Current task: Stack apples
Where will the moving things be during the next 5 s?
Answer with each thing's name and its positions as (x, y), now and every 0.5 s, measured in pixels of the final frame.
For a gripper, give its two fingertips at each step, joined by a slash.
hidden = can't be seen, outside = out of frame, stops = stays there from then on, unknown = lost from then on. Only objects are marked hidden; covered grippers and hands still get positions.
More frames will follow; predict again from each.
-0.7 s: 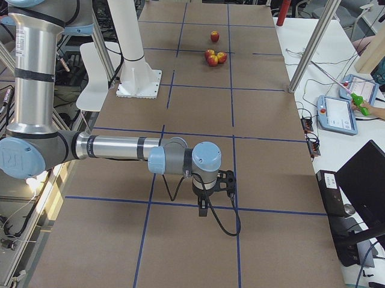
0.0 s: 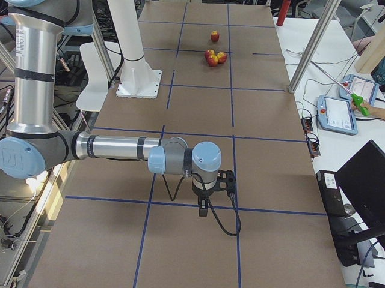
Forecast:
right gripper: outside outside outside (216, 15)/(216, 11) (216, 29)/(216, 25) (216, 33)/(216, 29) (215, 36)/(215, 32) (215, 38)/(215, 34) (216, 37)/(216, 33) (217, 37)/(217, 33) (216, 40)/(217, 36)

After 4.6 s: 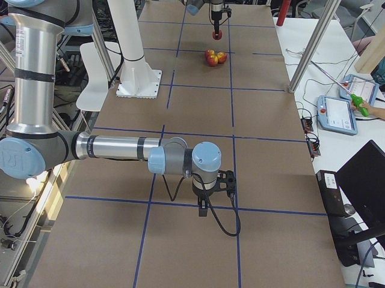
red-yellow apple: (217, 35) (216, 40) (215, 45) (214, 50) stops
right gripper: (217, 37)/(217, 32) (216, 42)/(216, 38) (215, 47)/(216, 43) (214, 51)/(215, 47) (215, 50)/(216, 45) (217, 48)/(217, 44) outside outside outside outside outside

